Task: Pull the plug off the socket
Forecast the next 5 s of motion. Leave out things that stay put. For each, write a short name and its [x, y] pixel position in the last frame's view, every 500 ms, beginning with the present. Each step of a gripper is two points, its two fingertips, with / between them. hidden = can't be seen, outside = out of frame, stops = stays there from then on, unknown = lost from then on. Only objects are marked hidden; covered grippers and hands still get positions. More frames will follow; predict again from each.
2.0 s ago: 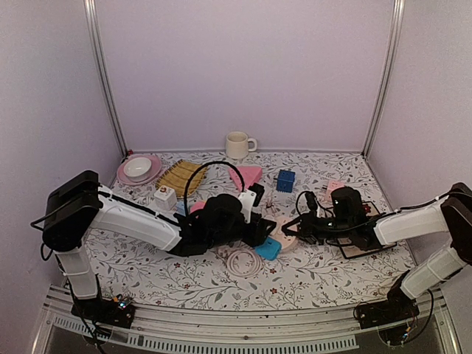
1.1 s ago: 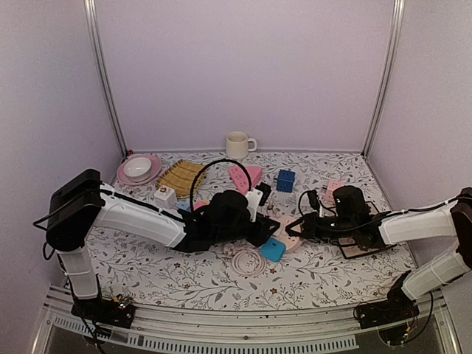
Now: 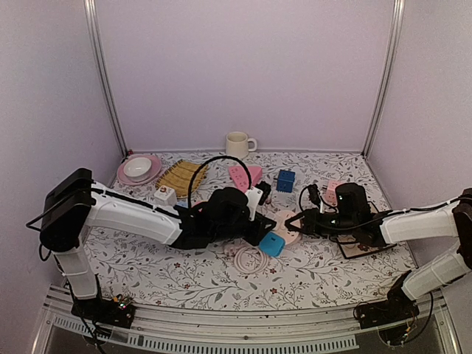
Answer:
round pink socket: [286, 228] [301, 228] [305, 226] [307, 228] [306, 226] [304, 223] [299, 214] [293, 199] [290, 183] [295, 182] [299, 184]
bright blue square plug: [271, 244] [287, 240] [291, 239] [293, 242] [292, 240] [291, 237] [286, 229] [278, 213] [273, 197] [277, 196] [280, 198]
white charger with cable: hidden [274, 209] [275, 191] hidden hidden [280, 198] [280, 198] hidden hidden hidden hidden
coiled pink power cord: [249, 260] [264, 246] [266, 245] [266, 247] [266, 247] [265, 246] [265, 246] [260, 216] [256, 198] [261, 195] [265, 195]
robot's left gripper: [268, 220]/[274, 224] [268, 210]/[274, 214] [268, 189]/[274, 191] [263, 194]/[269, 195] [256, 191]/[270, 194] [247, 183]/[261, 186] [259, 217]/[281, 230] [260, 223]/[278, 228] [271, 207]/[280, 202] [278, 201]/[279, 199] [281, 204]/[282, 203]
robot's right gripper: [289, 223]/[293, 225] [302, 224]/[308, 227] [306, 222]/[312, 224] [307, 224]/[313, 227] [306, 224]/[312, 226] [305, 218]/[310, 221] [301, 210]/[306, 213] [296, 195]/[300, 198] [294, 180]/[296, 183] [298, 179]/[301, 180] [304, 182]/[307, 182]

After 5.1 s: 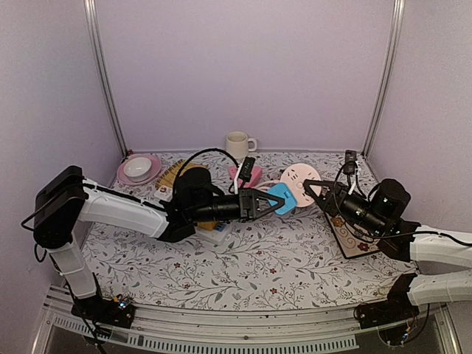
round pink socket: [300, 184] [302, 181] [302, 181] [302, 205] [303, 229] [304, 246] [305, 246] [309, 247] stops
bright blue square plug: [281, 198] [282, 197] [285, 201] [277, 210] [270, 220] [267, 228] [276, 230] [275, 233] [272, 236] stops
coiled pink power cord: [265, 195] [266, 192] [266, 192] [267, 220] [267, 248] [268, 268] stops
robot's left gripper: [282, 204]/[284, 203] [284, 202]/[284, 201] [287, 206]/[287, 207] [286, 205]/[287, 207] [264, 214]/[268, 216] [266, 231]/[269, 233] [272, 235]/[276, 237] [273, 234]/[278, 237] [262, 234]/[281, 244] [247, 209]/[272, 220] [198, 213]/[224, 210]
robot's right gripper: [306, 182]/[309, 181] [308, 178]/[311, 178] [306, 178]/[309, 177] [305, 189]/[309, 190] [301, 226]/[305, 228] [308, 240]/[313, 244] [311, 240]/[318, 244] [311, 227]/[327, 233] [312, 221]/[331, 228] [306, 215]/[327, 221] [292, 219]/[313, 222]

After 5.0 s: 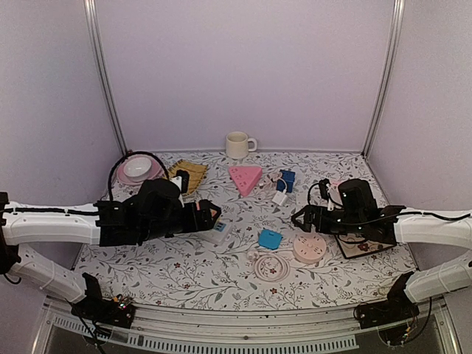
white power strip: [190, 221] [190, 221] [190, 221] [190, 221] [191, 220] [196, 220] [207, 225] [214, 232] stops
pink square plug: [203, 211] [203, 211] [204, 211] [204, 211] [206, 208] [210, 209] [220, 217] [225, 225] [225, 229] [228, 213] [183, 210]
yellow cube adapter: [207, 217] [207, 217] [207, 217] [207, 217] [208, 216] [213, 216] [223, 224] [229, 232] [229, 236] stops
white cube adapter: hidden hidden hidden hidden hidden hidden [185, 198] [197, 200] stops
woven bamboo tray: [181, 178] [181, 178] [181, 178] [181, 178] [182, 177] [183, 176] [187, 174] [189, 173] stops
robot's left gripper: [195, 215]/[220, 211] [187, 218]/[202, 203] [195, 218]/[204, 203] [197, 215]/[202, 206] [198, 214]/[200, 207] [203, 212]/[204, 209] [214, 221]/[215, 218] [216, 229]/[217, 227] [217, 231]/[218, 230] [219, 217]/[220, 216] [180, 211]/[182, 209]
robot's right gripper: [292, 218]/[313, 222] [291, 215]/[312, 219] [291, 215]/[312, 219] [291, 214]/[312, 219] [290, 213]/[312, 218] [288, 215]/[310, 218] [249, 222]/[275, 214] [238, 219]/[263, 216] [236, 227]/[260, 225] [235, 228]/[259, 226] [241, 215]/[266, 214]

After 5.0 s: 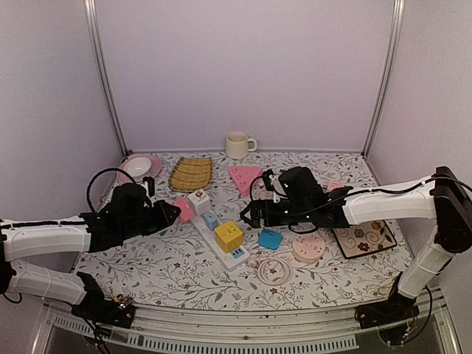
pink square plug: [182, 209] hidden [156, 218] [161, 219] [167, 220] [167, 220] [167, 220] [167, 220] hidden hidden hidden
yellow cube adapter: [229, 236] [229, 236] [229, 236] [229, 236] [229, 236] [229, 236] [229, 236] [229, 236] [228, 236] [227, 221] [241, 199]
robot's left gripper: [177, 212]/[179, 210] [145, 211]/[148, 210] [146, 212]/[155, 209] [154, 209]/[164, 207] [162, 206]/[172, 203] [185, 209]/[193, 206] [214, 210]/[216, 209] [215, 213]/[215, 213] stops
robot's right gripper: [242, 215]/[266, 214] [244, 220]/[270, 217] [245, 220]/[271, 217] [243, 223]/[269, 219] [231, 227]/[258, 220] [216, 238]/[243, 226] [220, 243]/[241, 233] [222, 243]/[239, 234] [222, 242]/[238, 232] [218, 233]/[236, 223] [238, 205]/[255, 199]

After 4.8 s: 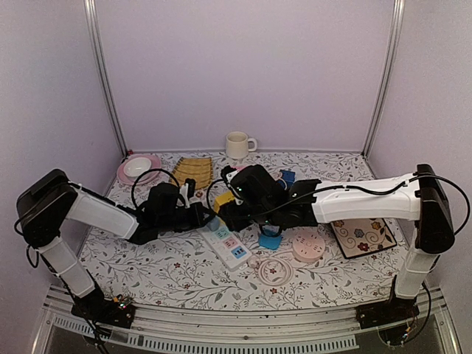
coiled pink power cord: [273, 270] [273, 270] [273, 270] [273, 270] [273, 270] [273, 270] [273, 270] [273, 270] [273, 270] [274, 271] [283, 278]
white power strip: [215, 235] [215, 235] [215, 235] [215, 235] [215, 235] [215, 235] [215, 235] [215, 235] [215, 235] [216, 236] [220, 250]
yellow cube adapter: [226, 204] [250, 201] [254, 210] [260, 213] [267, 215] [267, 215] [267, 215] [267, 215] [267, 215] hidden [267, 215]
white cube adapter: [199, 202] [199, 202] [199, 202] [199, 202] [199, 202] [199, 202] [199, 202] [199, 202] [199, 203] [200, 205] [203, 218]
robot's left gripper: [214, 216]/[214, 216] [218, 218]/[218, 218] [214, 208]/[214, 208] [212, 209]/[212, 209] [207, 207]/[208, 207] [186, 199]/[201, 196] [171, 202]/[188, 197] [169, 205]/[186, 199] [171, 204]/[188, 199] [176, 206]/[191, 201] [192, 209]/[193, 208]
robot's right gripper: [222, 213]/[240, 205] [247, 197]/[262, 195] [247, 216]/[260, 217] [252, 217]/[268, 221] [263, 208]/[281, 213] [248, 212]/[271, 209] [211, 217]/[232, 208] [205, 215]/[216, 209] [205, 221]/[218, 215] [207, 222]/[214, 219] [210, 239]/[217, 234]

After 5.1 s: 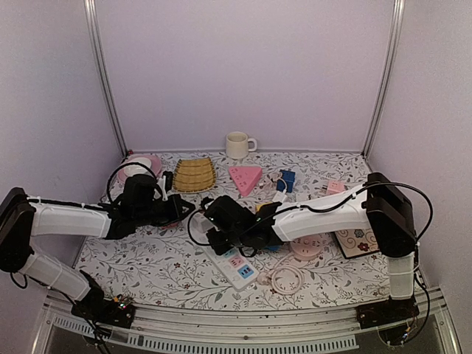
robot's left gripper: [195, 208]/[195, 208] [206, 215]/[206, 215] [203, 211]/[203, 211] [204, 210]/[204, 210] [207, 215]/[209, 215] [187, 209]/[205, 208] [185, 212]/[207, 214] [188, 214]/[213, 218] [196, 218]/[215, 224] stops
robot's right gripper: [210, 240]/[217, 236] [211, 240]/[218, 236] [211, 239]/[217, 234] [213, 228]/[220, 223] [239, 232]/[246, 229] [244, 232]/[252, 231] [241, 231]/[257, 231] [237, 243]/[259, 238] [237, 246]/[260, 238] [225, 258]/[242, 249] [221, 246]/[226, 243]

